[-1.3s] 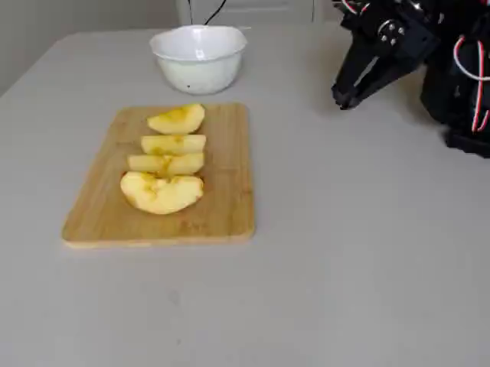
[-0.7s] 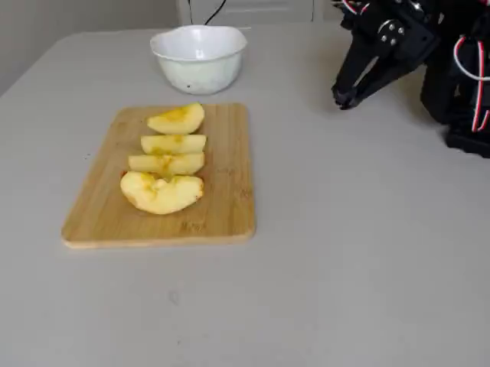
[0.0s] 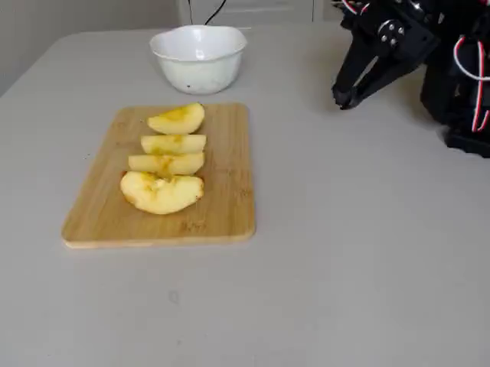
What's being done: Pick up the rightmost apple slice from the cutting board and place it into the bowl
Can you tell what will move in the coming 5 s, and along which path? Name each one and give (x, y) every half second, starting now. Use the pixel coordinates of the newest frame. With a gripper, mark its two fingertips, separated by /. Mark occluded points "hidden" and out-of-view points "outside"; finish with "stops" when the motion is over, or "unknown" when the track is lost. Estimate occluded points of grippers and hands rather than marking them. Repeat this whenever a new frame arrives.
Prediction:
apple slice with red peel: (177, 120) (177, 120) (177, 120) (177, 120) (177, 120) (177, 120) (181, 121) (195, 117) (205, 115) (209, 116) (213, 117)
black robot gripper: (344, 108)/(338, 102) (346, 113)/(341, 108) (342, 113)/(337, 108) (300, 91)/(297, 85) (214, 89)/(213, 77) (176, 132)/(194, 107) (169, 132)/(184, 109) (172, 125)/(182, 113) (182, 114)/(190, 104) (194, 104)/(206, 88) (198, 93)/(220, 76)

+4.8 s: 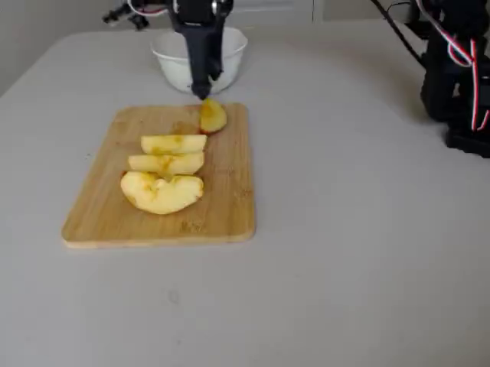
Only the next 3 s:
apple slice with red peel: (212, 116) (214, 117) (219, 116) (225, 114) (221, 104) (203, 61) (214, 24)
black robot gripper: (201, 98)/(215, 79) (193, 85)/(228, 71) (201, 103)/(242, 95) (206, 124)/(243, 118) (205, 111)/(232, 109) (185, 62)/(213, 66) (191, 18)/(223, 27)

